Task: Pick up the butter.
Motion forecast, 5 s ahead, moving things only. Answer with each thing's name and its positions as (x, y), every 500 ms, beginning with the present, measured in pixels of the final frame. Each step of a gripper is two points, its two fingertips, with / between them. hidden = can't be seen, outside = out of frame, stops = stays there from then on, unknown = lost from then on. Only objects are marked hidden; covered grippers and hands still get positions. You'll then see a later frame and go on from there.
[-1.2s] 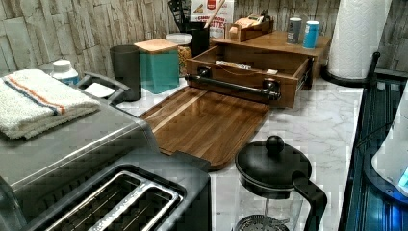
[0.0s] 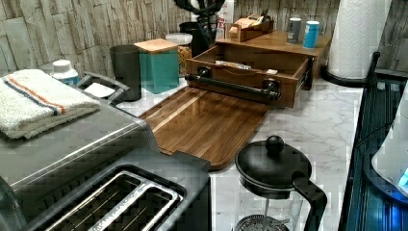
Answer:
wrapped butter stick: (268, 78) (268, 78) (268, 78) (268, 78) (268, 78) (268, 78) (268, 78) (268, 78) (268, 77) (267, 76) (264, 68)
black robot gripper: (209, 47)/(214, 41) (227, 29)/(237, 27) (237, 25)/(256, 23) (244, 38)/(268, 37) (251, 51)/(281, 50) (256, 60)/(284, 60) (257, 73)/(284, 75) (254, 76)/(281, 78) (259, 76)/(275, 78) (261, 75)/(273, 77) (259, 66)/(271, 68)

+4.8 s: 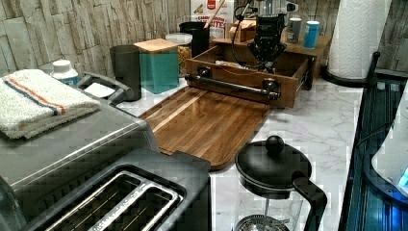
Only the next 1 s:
wrapped butter stick: (267, 75) (260, 57) (265, 36)
black robot gripper: (261, 74)/(273, 76) (256, 54)/(268, 57) (262, 33)/(275, 35)

